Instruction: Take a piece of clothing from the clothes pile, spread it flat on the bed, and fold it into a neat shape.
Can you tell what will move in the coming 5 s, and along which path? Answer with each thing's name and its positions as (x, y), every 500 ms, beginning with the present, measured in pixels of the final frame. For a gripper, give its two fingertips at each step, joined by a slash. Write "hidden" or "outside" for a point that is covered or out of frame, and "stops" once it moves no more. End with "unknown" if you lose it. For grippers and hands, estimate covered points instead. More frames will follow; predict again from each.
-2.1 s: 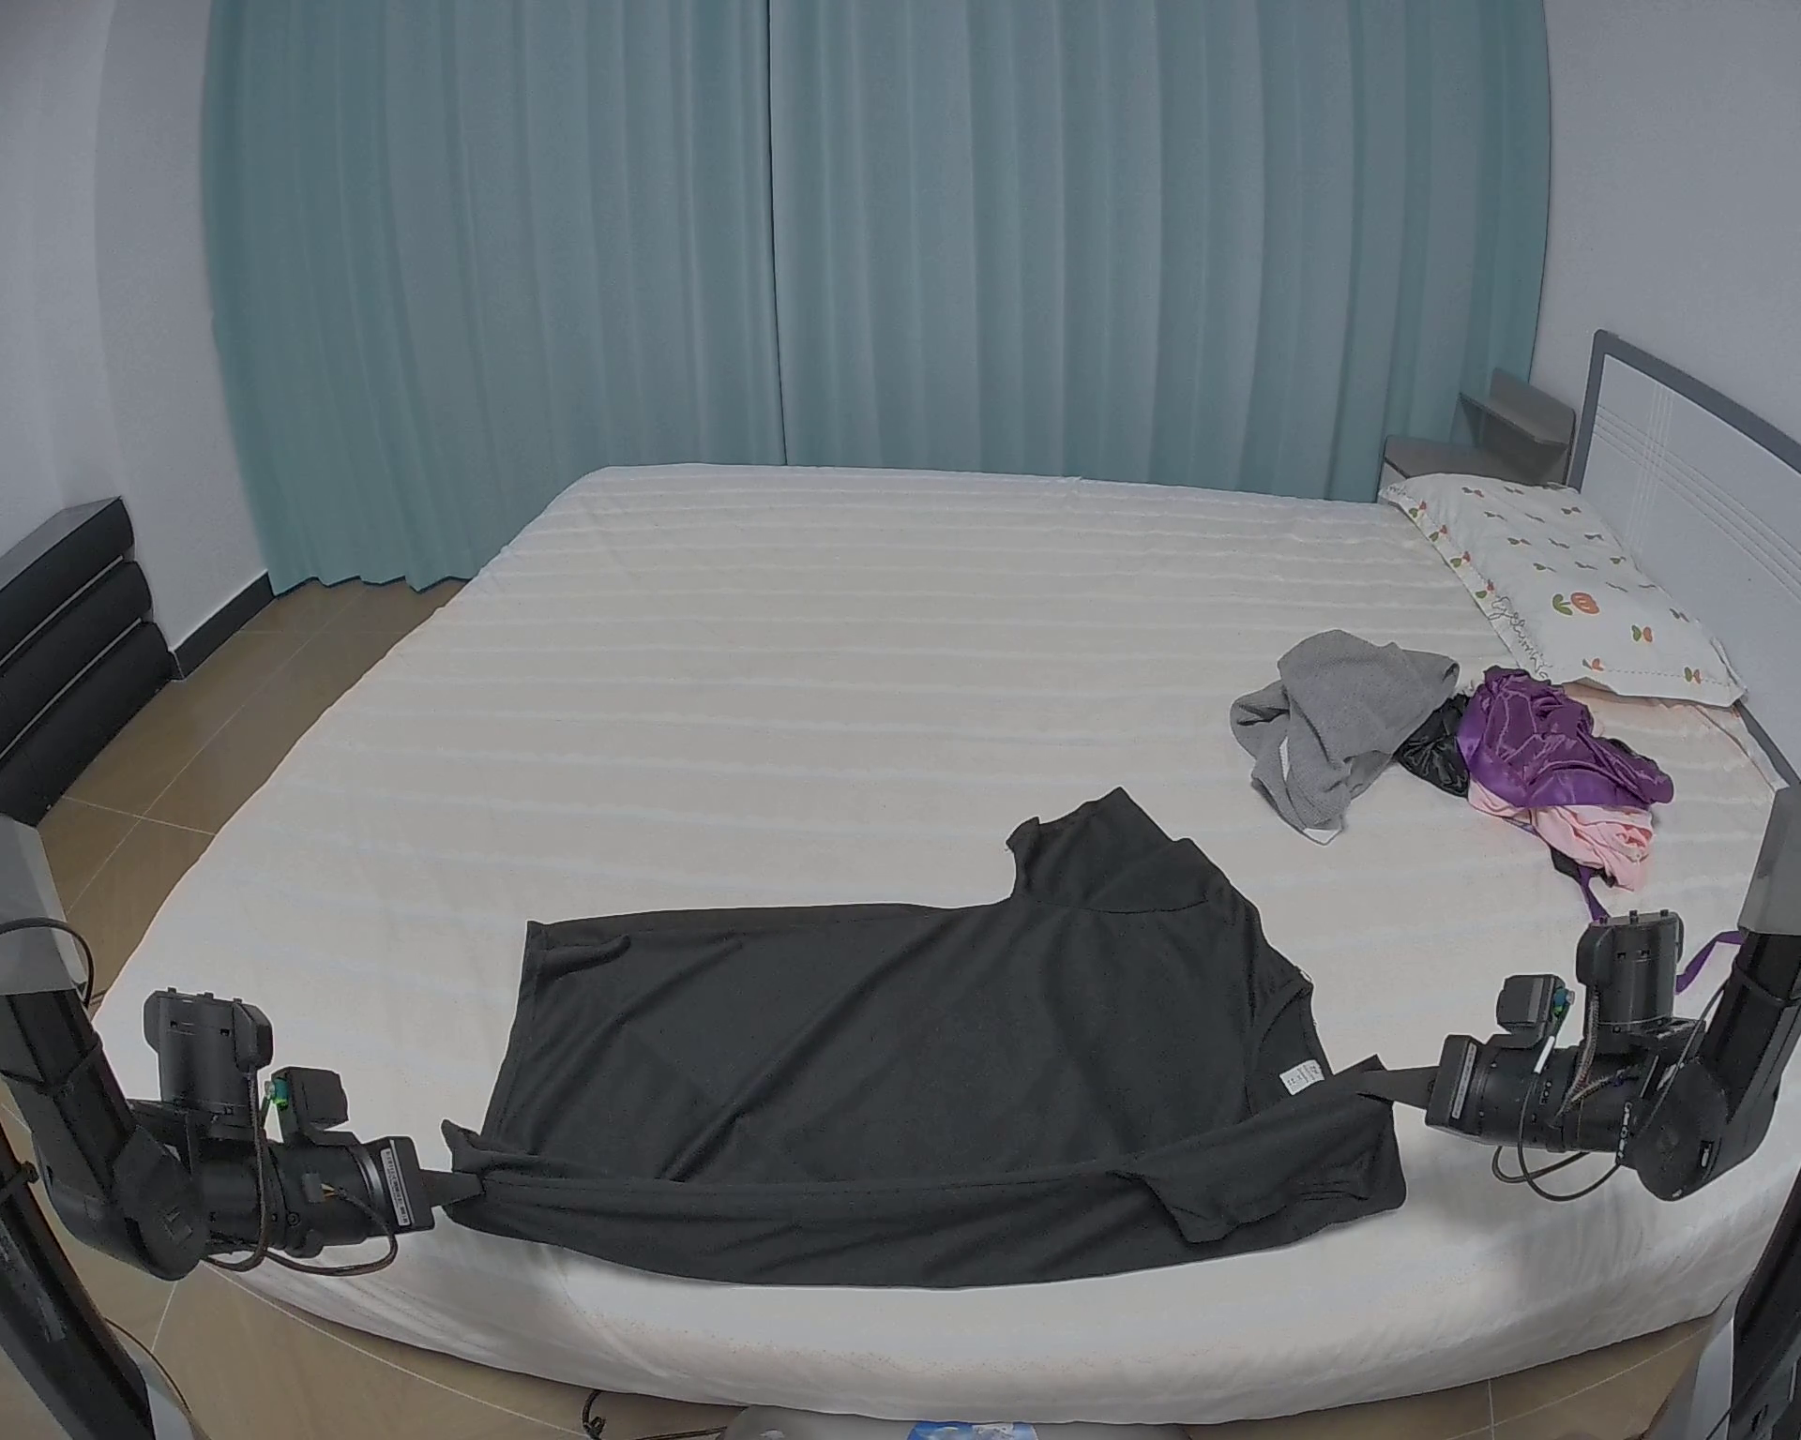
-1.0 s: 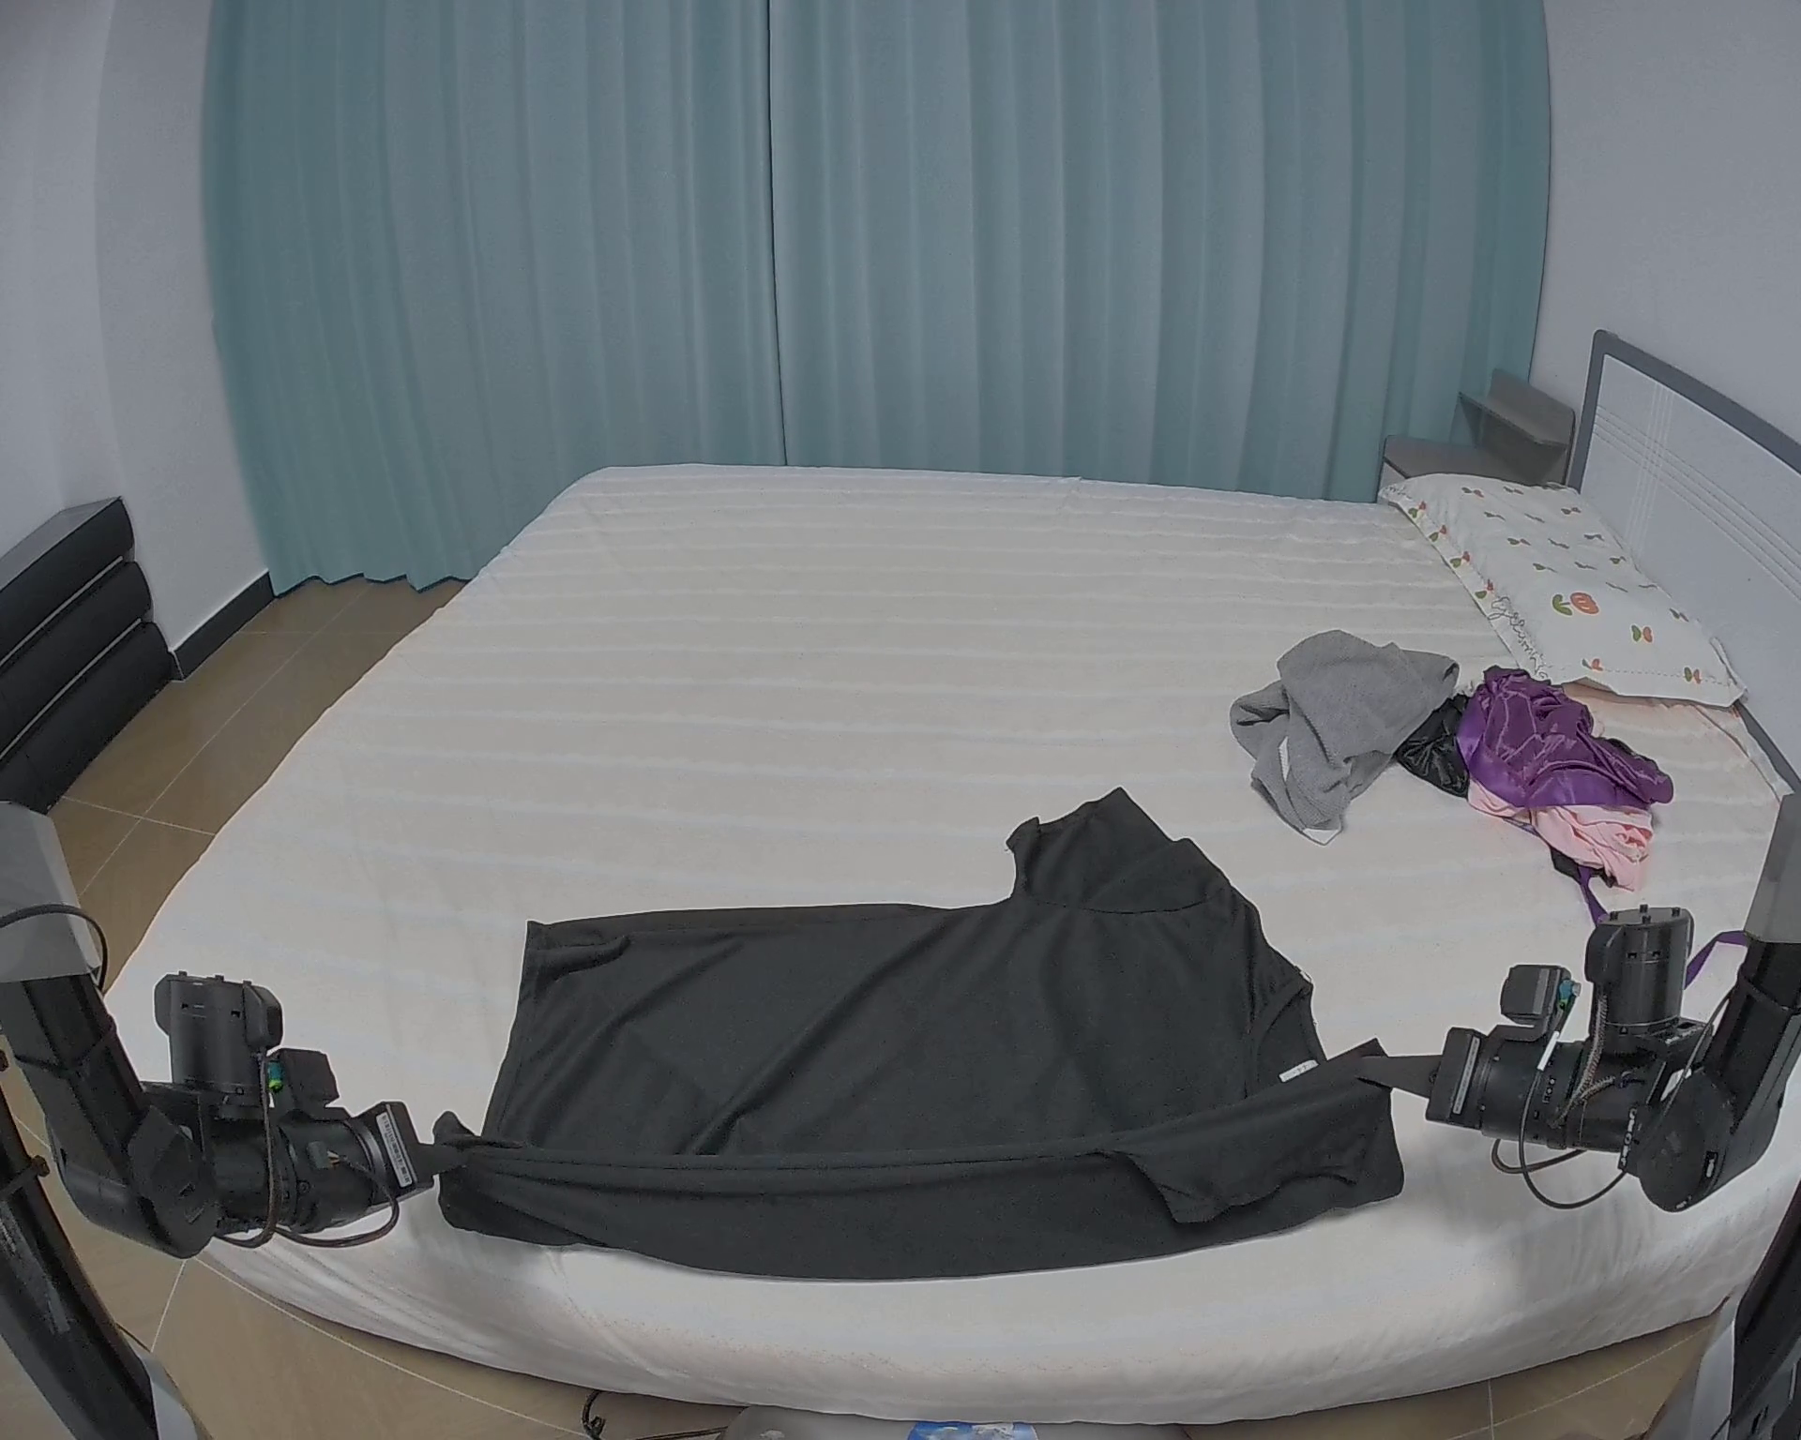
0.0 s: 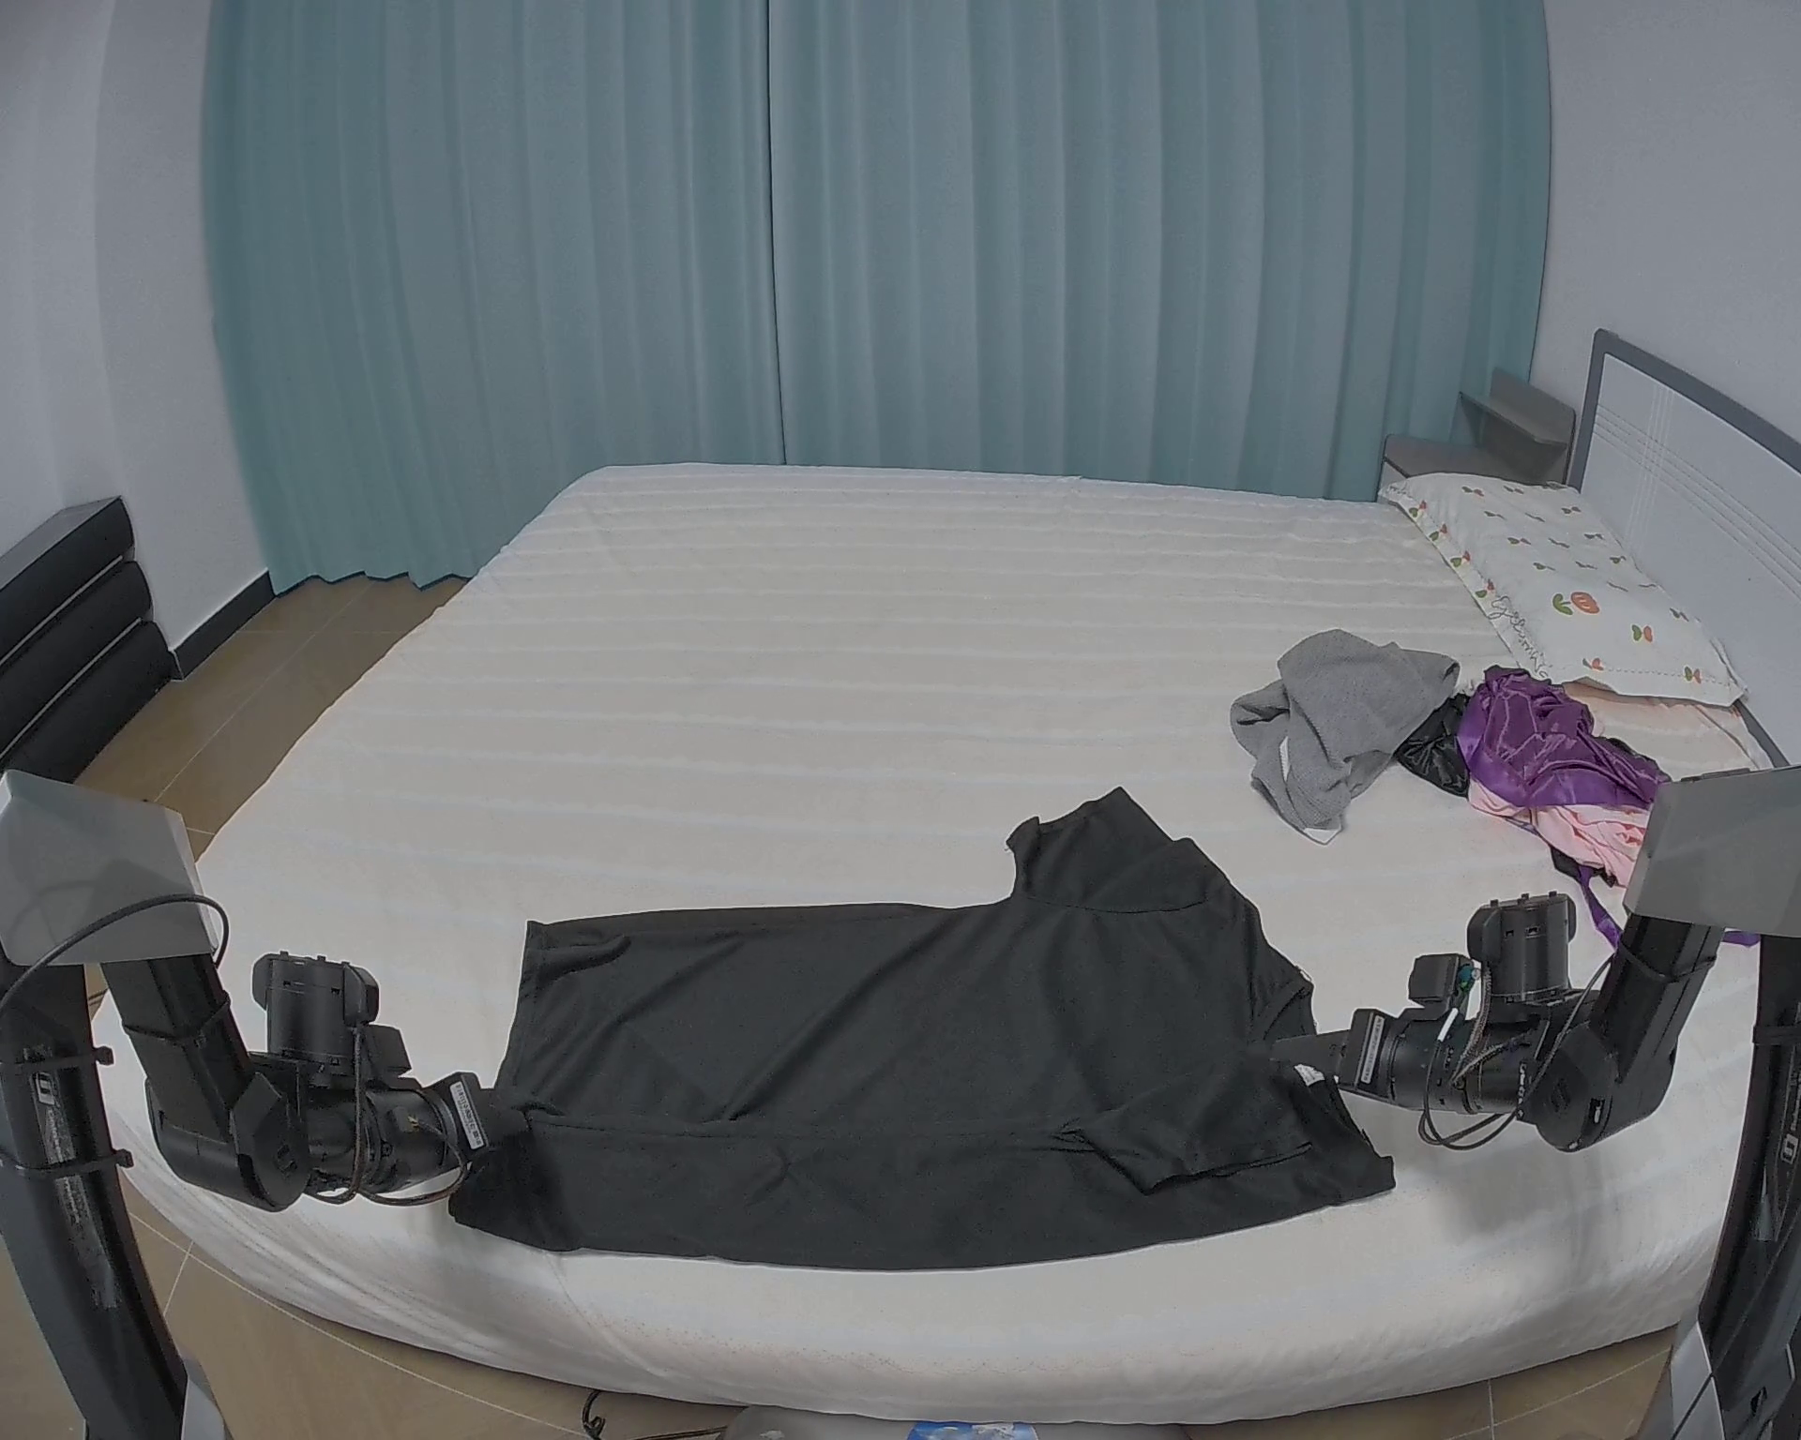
robot's left gripper: (491, 1136)/(521, 1123) (467, 1141)/(547, 1079) (463, 1089)/(536, 1014) (476, 987)/(547, 911) (493, 952)/(567, 885) (519, 950)/(546, 929) (510, 924)/(514, 920) stops
robot's right gripper: (1280, 1050)/(1319, 1063) (1268, 1029)/(1338, 1070) (1268, 1034)/(1338, 1075) (1262, 1039)/(1334, 1079) (1260, 1044)/(1331, 1084) (1256, 1047)/(1328, 1085) (1240, 1014)/(1319, 1051) (1190, 906)/(1271, 946) (1143, 817)/(1226, 858) (1139, 837)/(1220, 876) (1197, 848)/(1201, 850)

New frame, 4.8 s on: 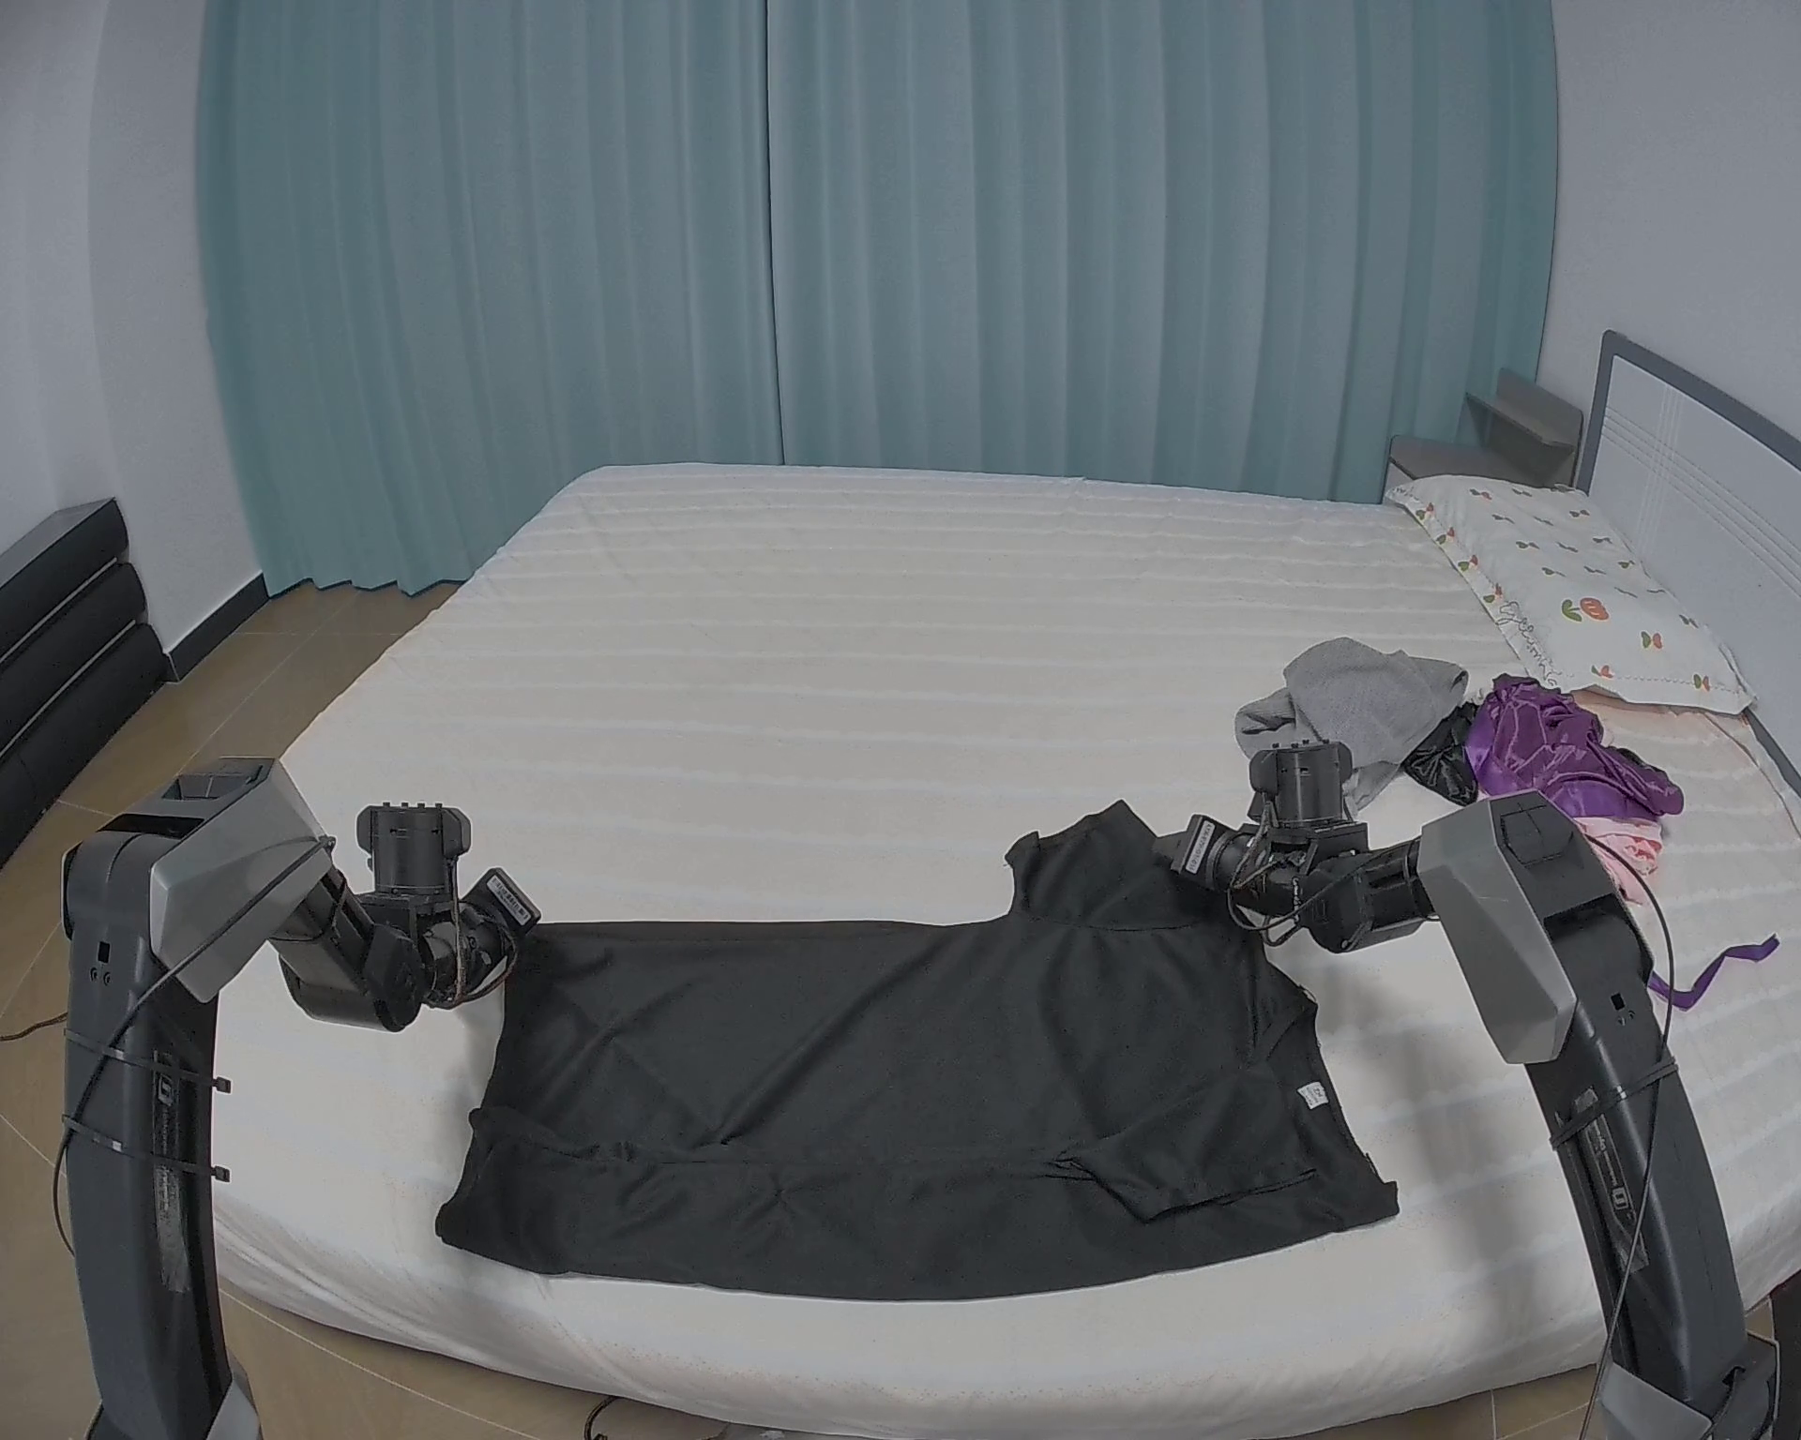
black T-shirt: (934, 1088) (931, 1086) (931, 1086) (931, 1086) (930, 1084) (922, 1076) (915, 1068) (914, 1070) (913, 1092) (919, 1121) (923, 1137)
robot's left gripper: (510, 929)/(514, 925) (505, 920)/(509, 916) (502, 917)/(506, 913) (501, 919)/(504, 915) (497, 919)/(501, 915) (474, 895)/(478, 891) (467, 882)/(471, 878) (470, 883)/(474, 879) (466, 919)/(471, 915) (460, 971)/(465, 967) (459, 1035)/(464, 1031)
robot's right gripper: (1163, 848)/(1210, 870) (1208, 841)/(1213, 844) (1165, 833)/(1231, 867) (1178, 860)/(1196, 869) (1198, 854)/(1202, 856) (1221, 811)/(1225, 814) (1235, 809)/(1239, 812) (1242, 827)/(1246, 830) (1254, 876)/(1258, 879) (1274, 916)/(1278, 919) (1296, 957)/(1300, 960)

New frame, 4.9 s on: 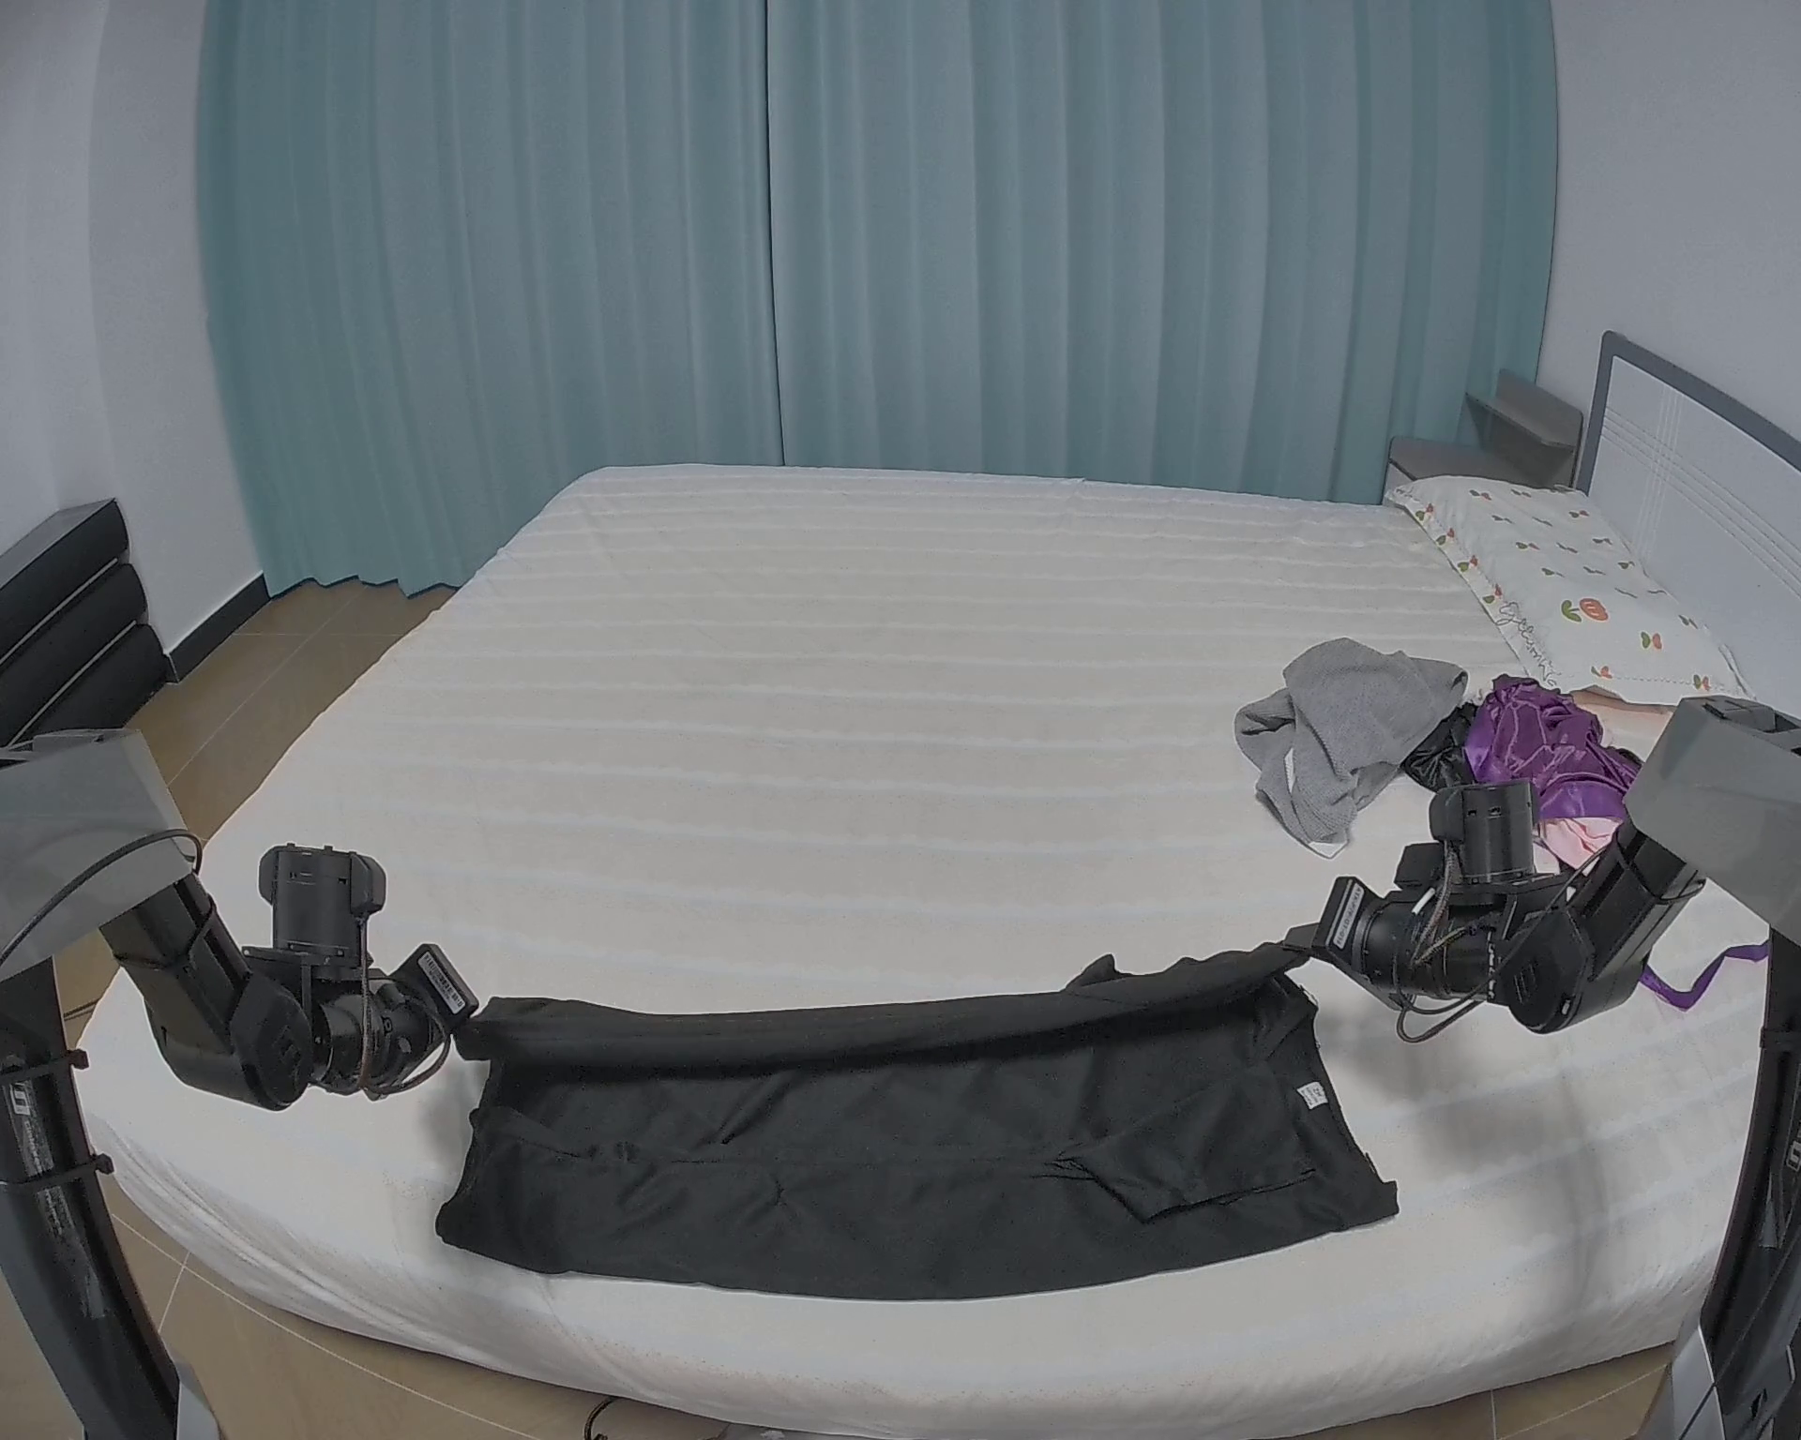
robot's left gripper: (454, 1020)/(459, 1015) (467, 1077)/(471, 1074) (459, 1125)/(488, 1103) (436, 1074)/(517, 1004) (462, 1049)/(544, 983) (484, 1011)/(488, 1007) (476, 1011)/(480, 1007) (478, 1014)/(483, 1011) (473, 1033)/(498, 1010) (454, 1060)/(524, 980) (453, 1060)/(522, 979)
robot's right gripper: (1293, 941)/(1297, 943) (1300, 1026)/(1305, 1028) (1275, 1058)/(1321, 1072) (1256, 967)/(1334, 1010) (1243, 964)/(1318, 1014) (1239, 961)/(1318, 1010) (1232, 954)/(1311, 1001) (1281, 974)/(1286, 977) (1256, 950)/(1323, 996) (1215, 919)/(1297, 961) (1195, 986)/(1269, 1007)

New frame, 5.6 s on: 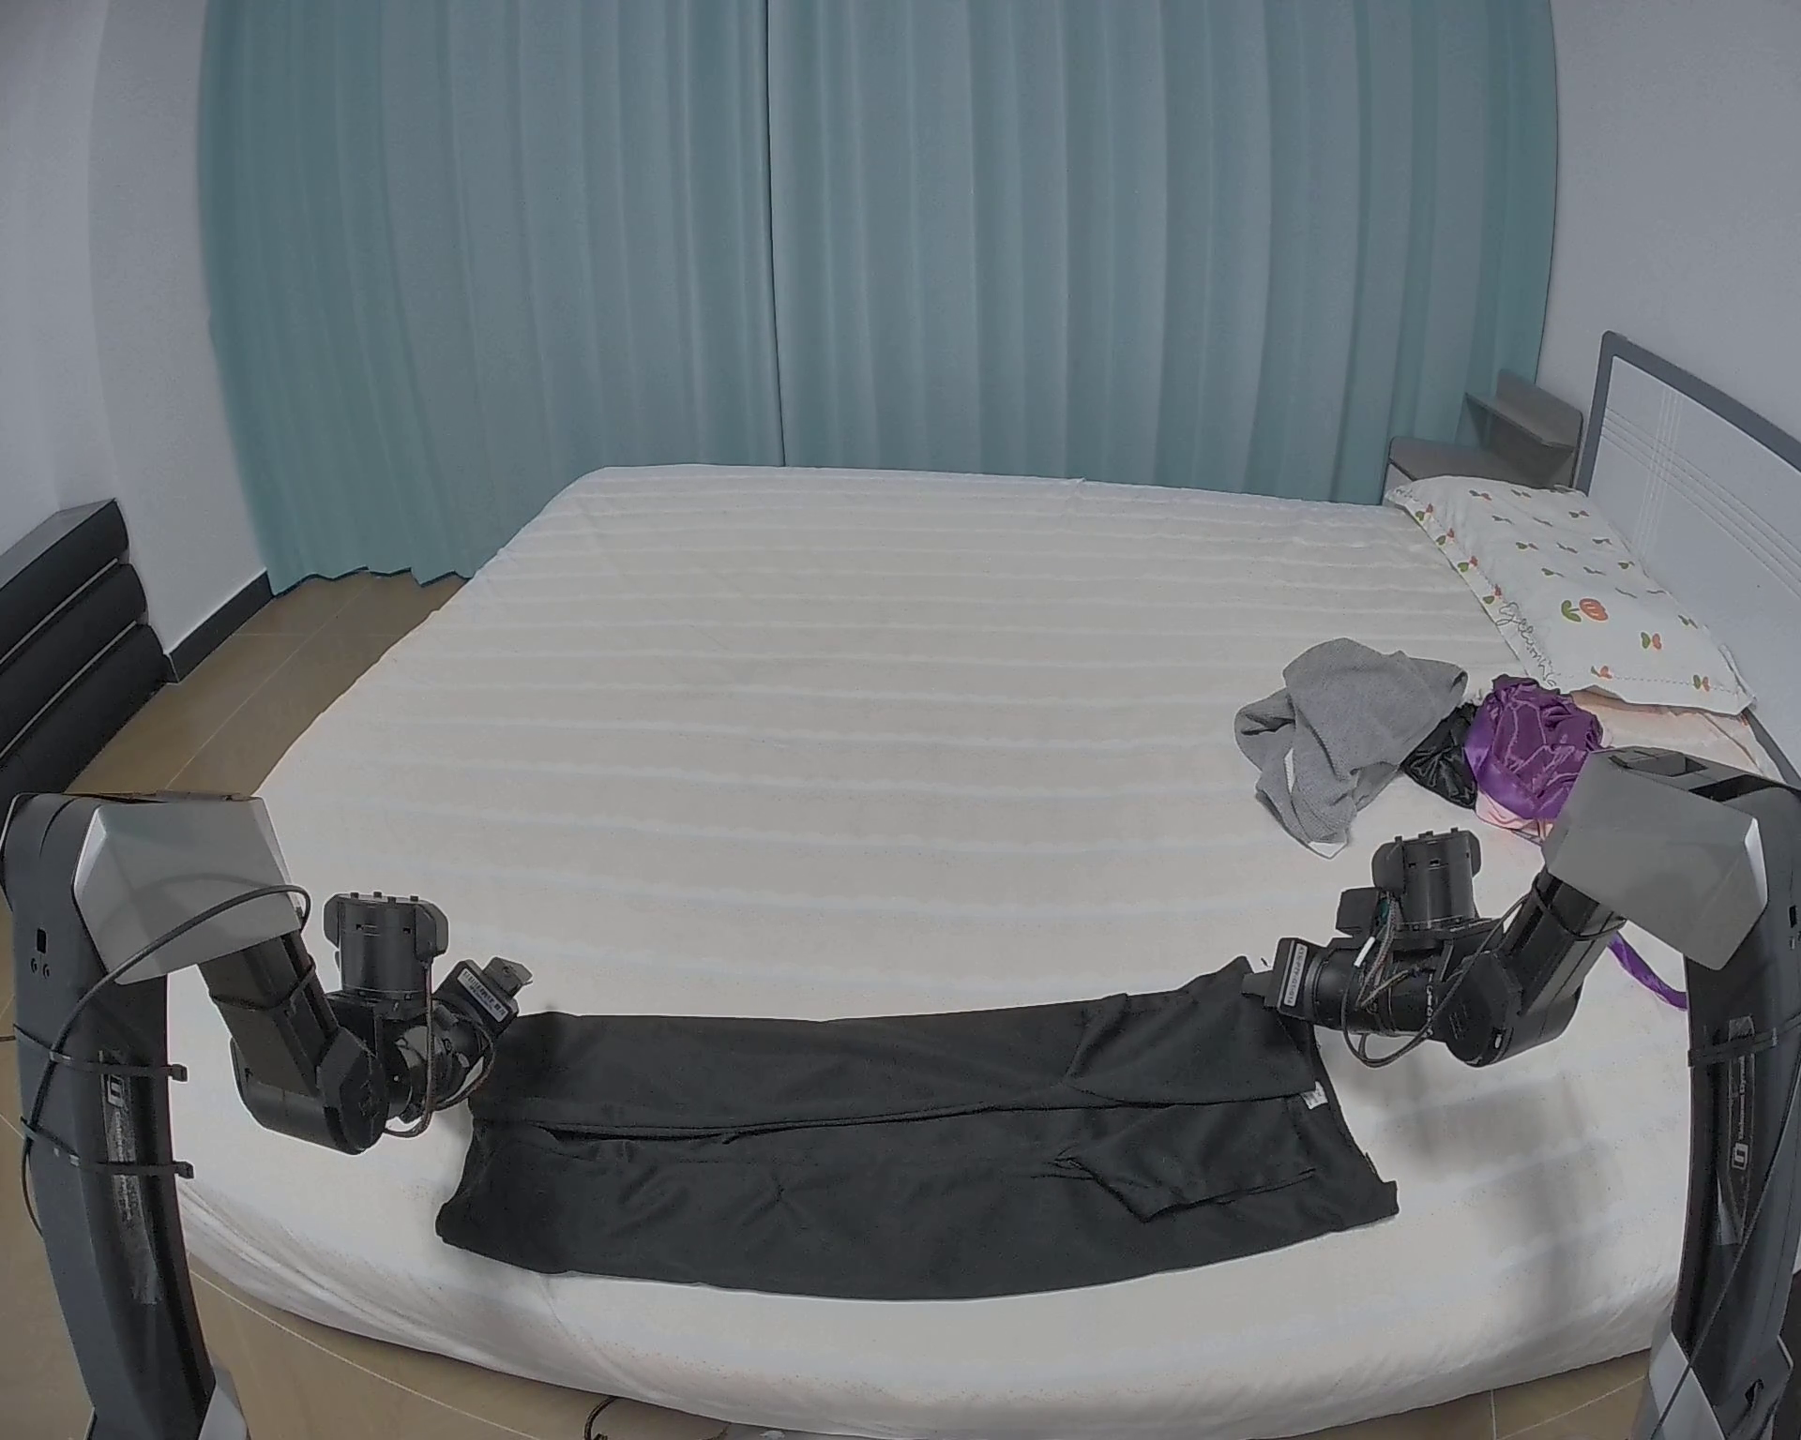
robot's left gripper: (453, 1059)/(522, 978) (454, 1059)/(522, 978) (454, 1059)/(522, 978) (454, 1059)/(523, 978) (454, 1059)/(523, 978) (454, 1060)/(523, 980) (454, 1061)/(523, 980) (454, 1060)/(523, 980) (454, 1061)/(523, 980) (443, 1068)/(513, 986) (436, 1117)/(505, 1028)
robot's right gripper: (1246, 985)/(1250, 987) (1194, 929)/(1280, 955) (1062, 969)/(1168, 981) (1070, 998)/(1128, 994) (1067, 988)/(1074, 988) (1045, 946)/(1154, 952) (1148, 934)/(1246, 957) (1207, 964)/(1212, 965) (1214, 957)/(1229, 961) (1194, 958)/(1285, 1004) (1223, 1021)/(1305, 1085)

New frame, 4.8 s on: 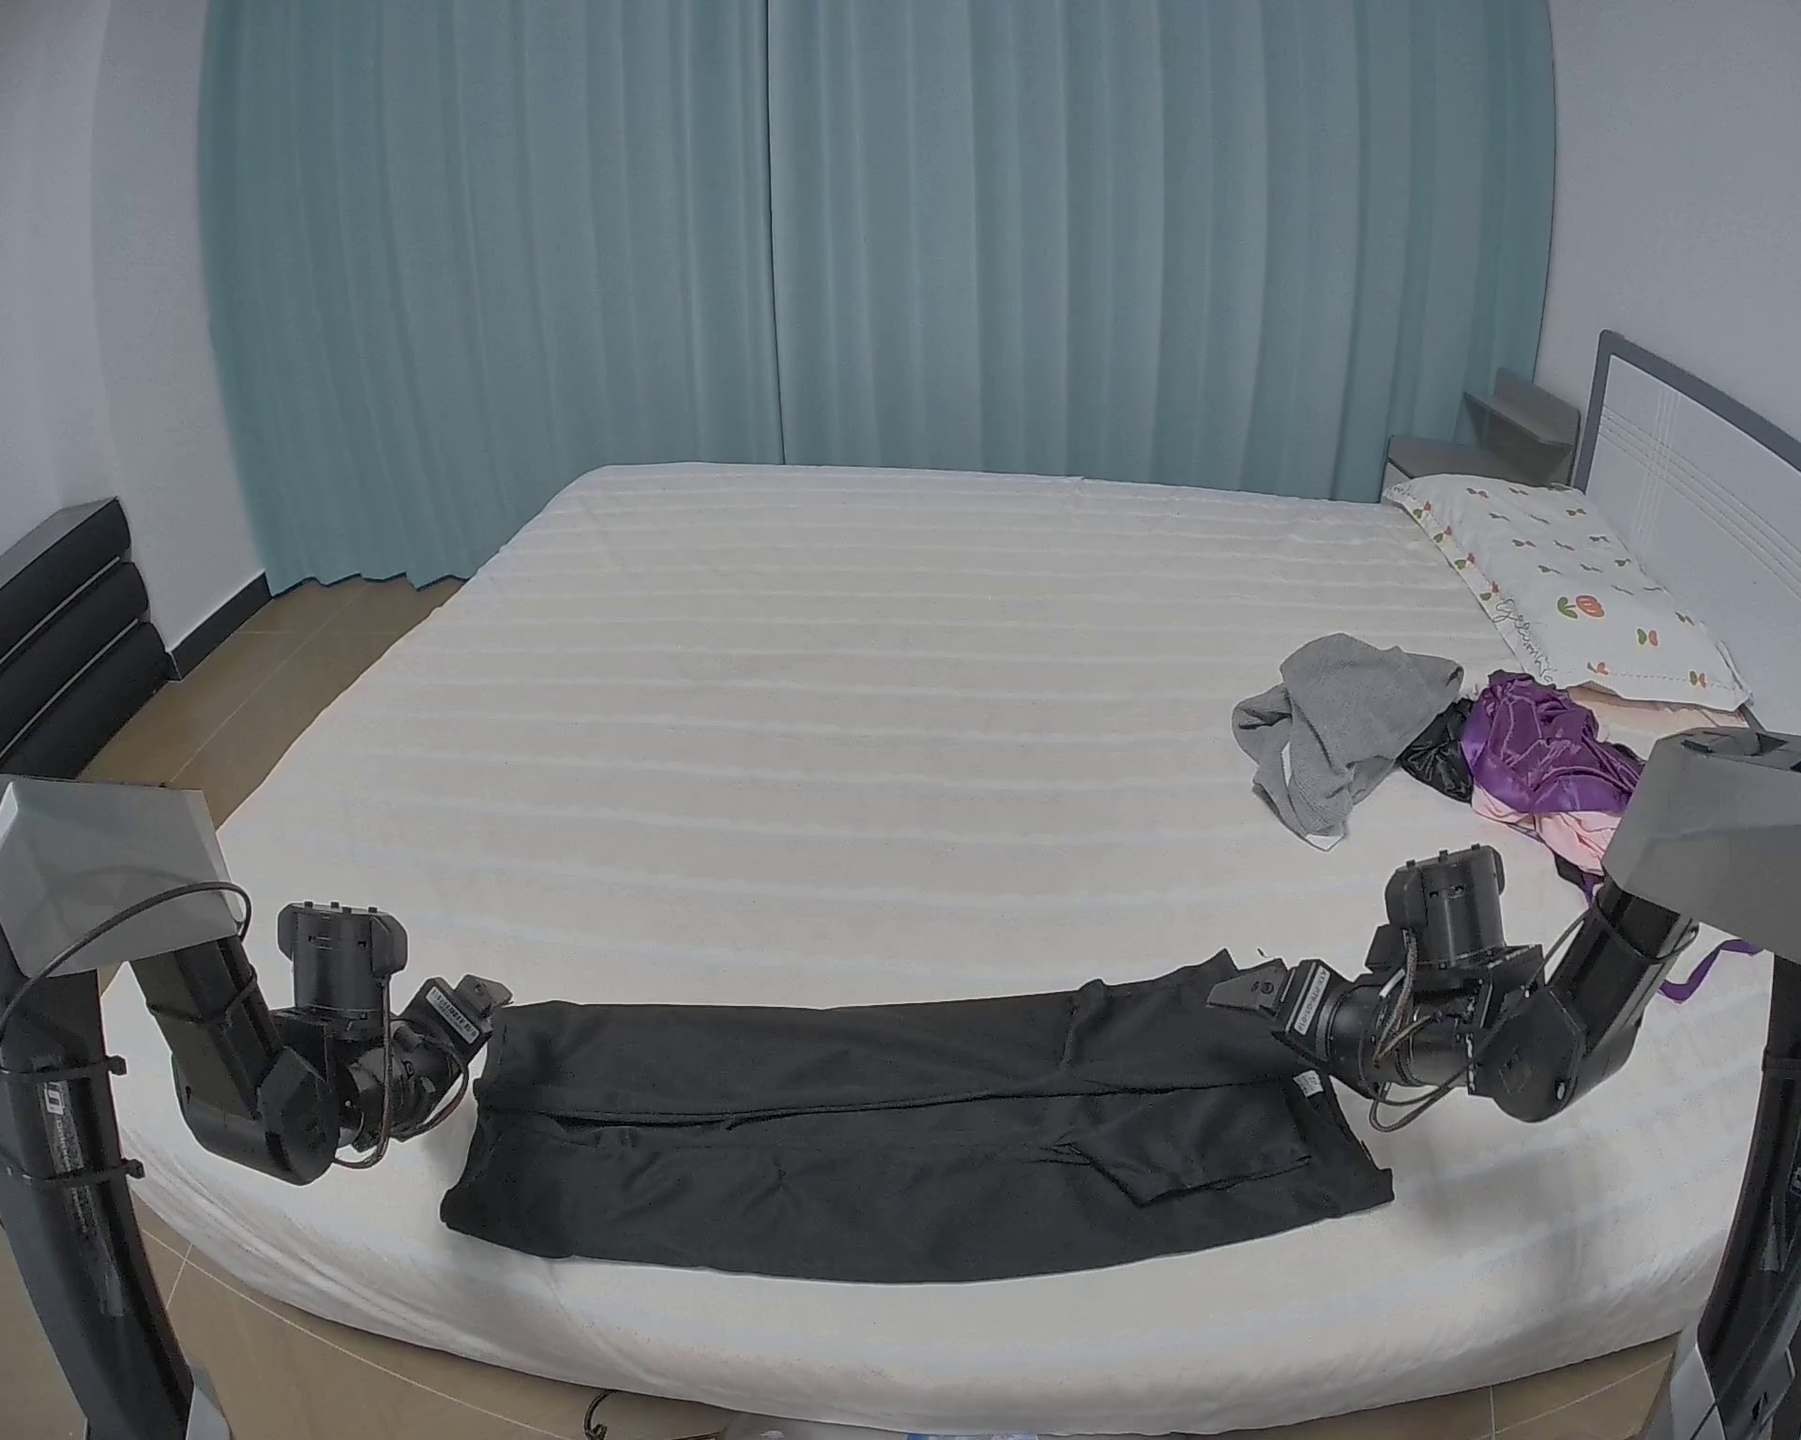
black T-shirt: (923, 1128) (918, 1086) (917, 1077) (917, 1077) (917, 1077) (917, 1077) (917, 1077) (919, 1077) (920, 1077) (923, 1102) (923, 1117)
robot's left gripper: (436, 1086)/(505, 999) (439, 1129)/(505, 1038) (445, 1132)/(511, 1040) (445, 1133)/(511, 1041) (445, 1134)/(511, 1042) (446, 1135)/(511, 1043) (446, 1134)/(511, 1042) (446, 1134)/(512, 1042) (449, 1124)/(515, 1032) (448, 1115)/(515, 1026) (451, 1167)/(535, 1102)
robot's right gripper: (1216, 1000)/(1303, 1057) (1219, 1039)/(1298, 1107) (1208, 1039)/(1288, 1104) (1214, 1057)/(1301, 1112) (1260, 1080)/(1265, 1083) (1273, 1088)/(1277, 1091) (1275, 1117)/(1296, 1129) (1272, 1054)/(1353, 1110) stops

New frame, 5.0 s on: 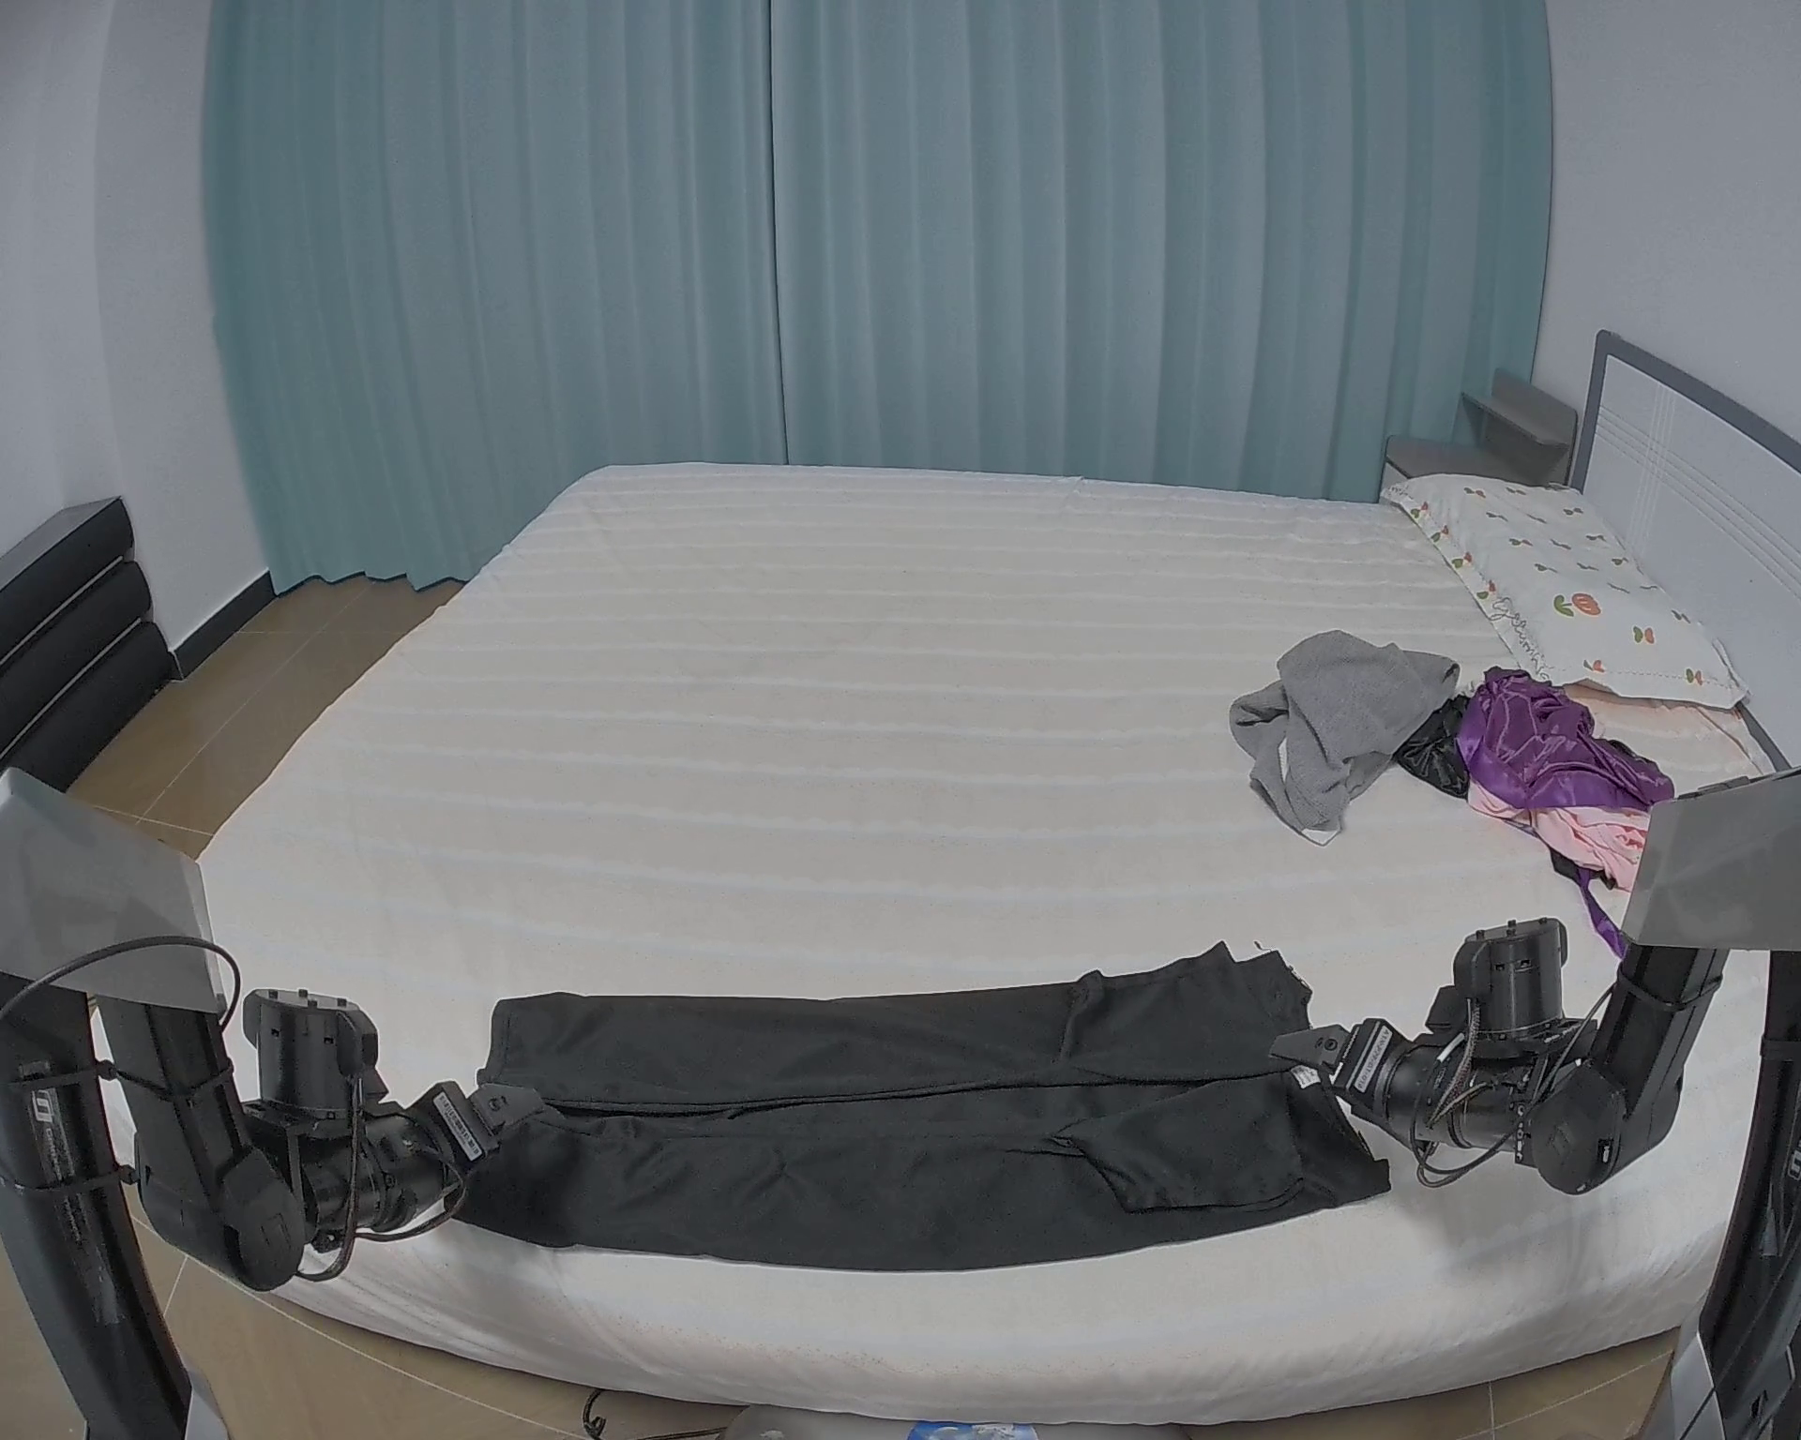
robot's left gripper: (451, 1167)/(535, 1102) (468, 1196)/(474, 1193) (443, 1188)/(454, 1181) (423, 1146)/(507, 1092) (475, 1097)/(479, 1094) (458, 1094)/(468, 1088) (421, 1102)/(498, 1043) (462, 1080)/(549, 1030) (487, 1084)/(573, 1054) (531, 1077)/(538, 1074) (529, 1066)/(535, 1063)

